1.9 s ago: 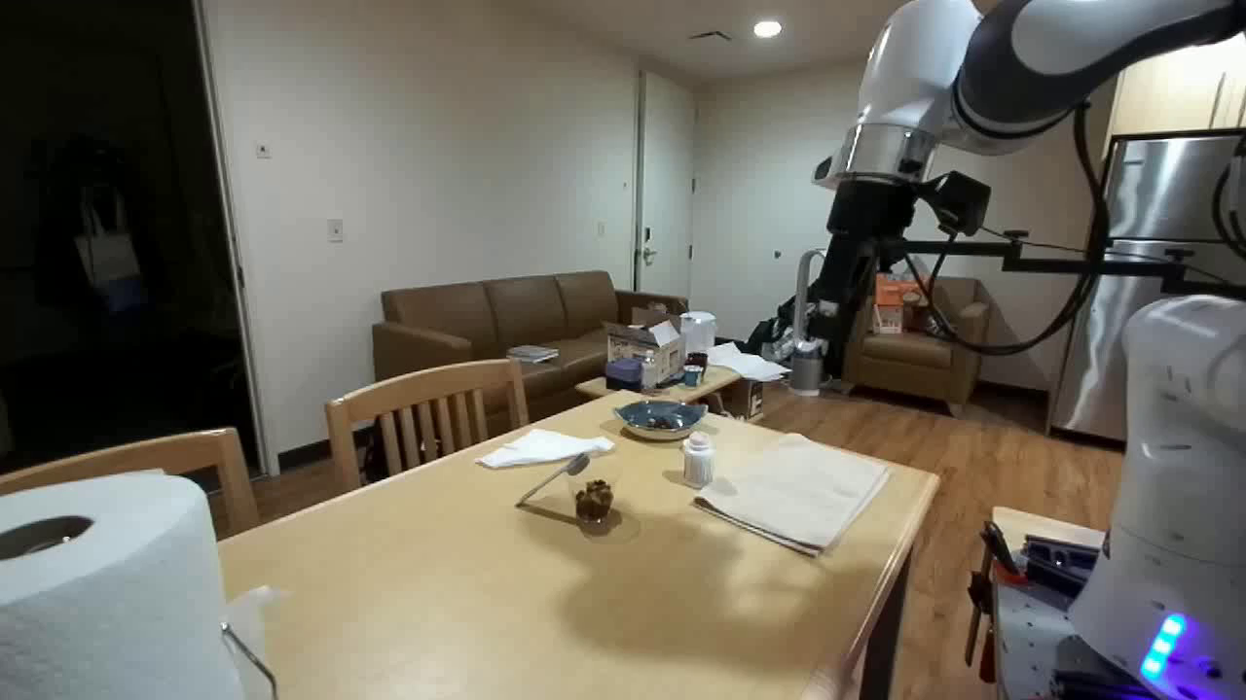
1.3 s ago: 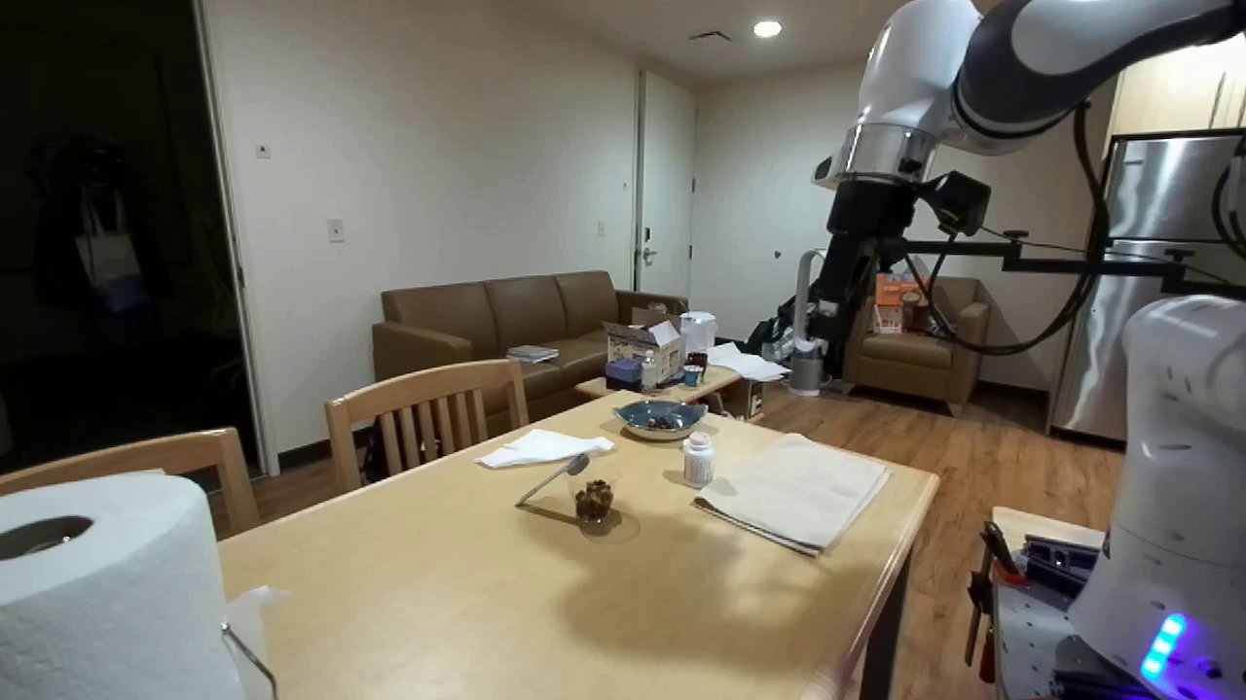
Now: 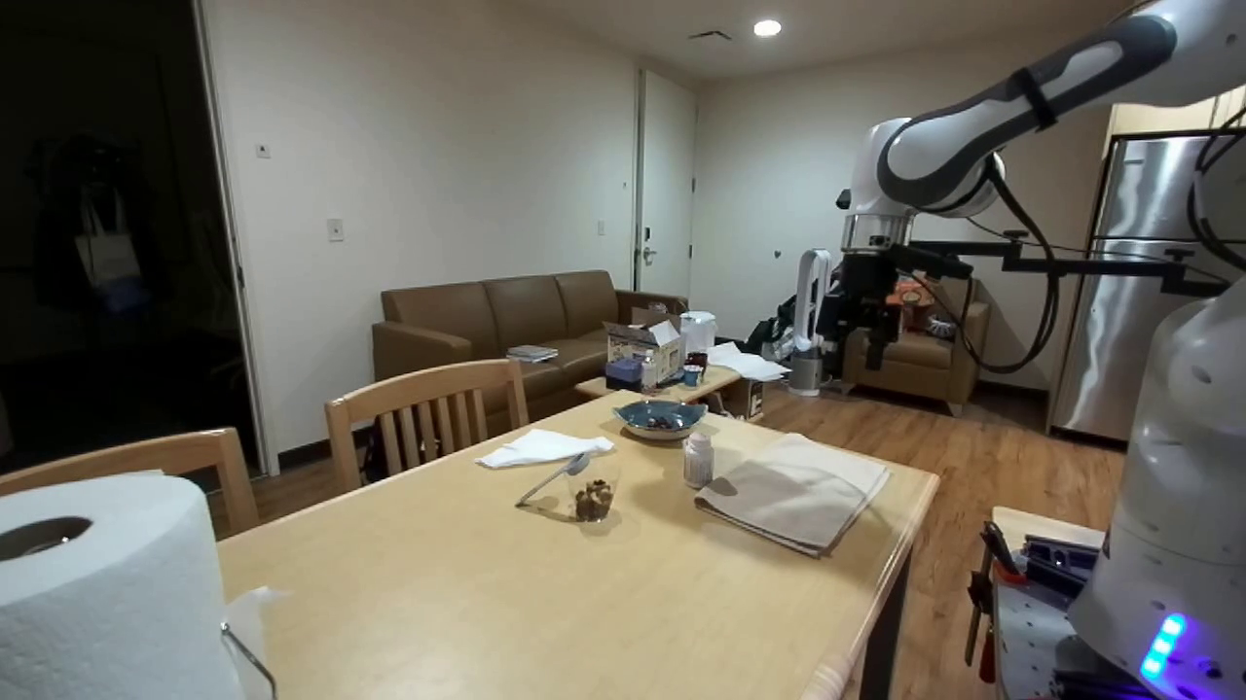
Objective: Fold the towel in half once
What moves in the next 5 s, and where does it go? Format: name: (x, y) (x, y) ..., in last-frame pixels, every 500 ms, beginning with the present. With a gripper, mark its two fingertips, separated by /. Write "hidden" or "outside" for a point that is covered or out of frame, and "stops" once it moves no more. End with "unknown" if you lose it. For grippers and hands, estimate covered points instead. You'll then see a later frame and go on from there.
gripper: (871, 370)/(833, 369) (829, 355)/(792, 355) (831, 370)/(789, 374) (850, 384)/(801, 388) (844, 382)/(795, 386) (843, 378)/(787, 380) (863, 380)/(800, 381) (864, 381)/(801, 381) (886, 376)/(824, 384) (917, 352)/(867, 378) (914, 378)/(881, 415)

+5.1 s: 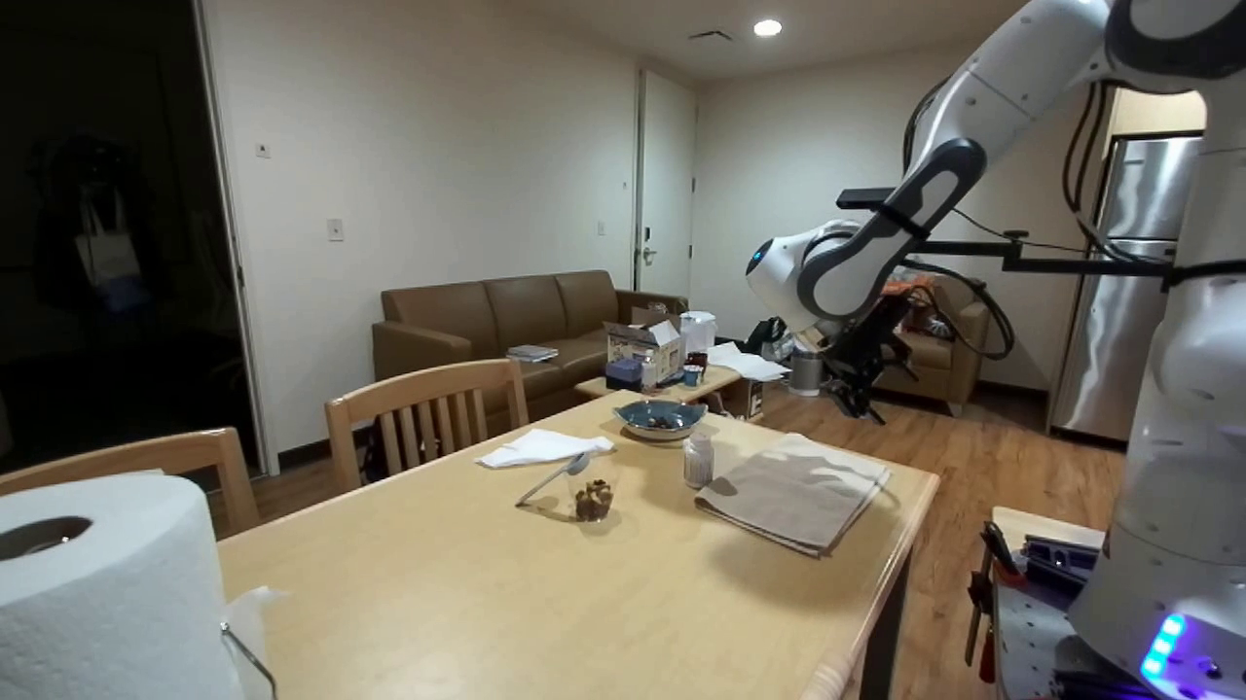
gripper: (912, 382)/(881, 420) (905, 387)/(877, 427) (883, 398)/(866, 434) (868, 418)/(864, 449) (865, 423)/(863, 454) (821, 426)/(817, 455) (828, 453)/(827, 479) (836, 459)/(835, 473) (825, 458)/(825, 459) (809, 461)/(810, 463) (805, 463)/(806, 465)

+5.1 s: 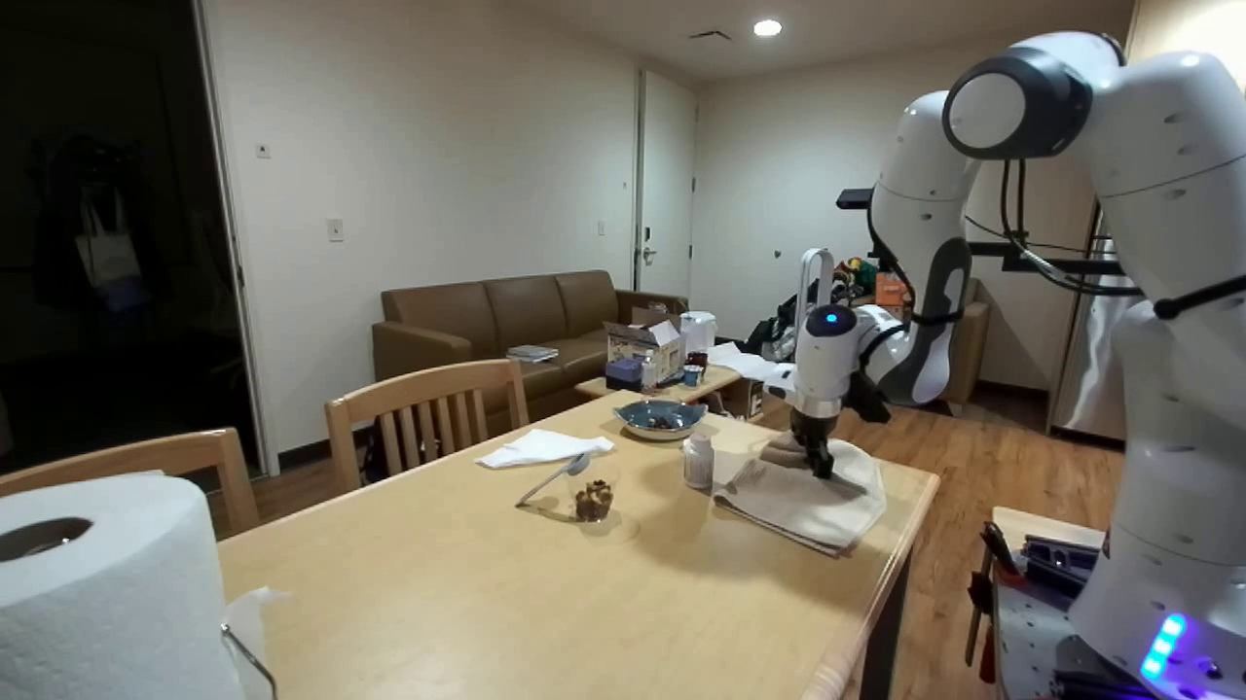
beige towel: (808, 490) (812, 485) (808, 481) (803, 494) (801, 501) (800, 503) (806, 507) (820, 516) (821, 522) (822, 530) (822, 564)
gripper: (805, 463)/(806, 465) (821, 448)/(822, 450) (817, 429)/(818, 432) (805, 479)/(806, 482) (797, 489)/(806, 503) (787, 472)/(808, 506) (782, 461)/(807, 505) (793, 477)/(828, 517) (793, 476)/(828, 516) (785, 495)/(825, 535) (780, 531)/(835, 570)

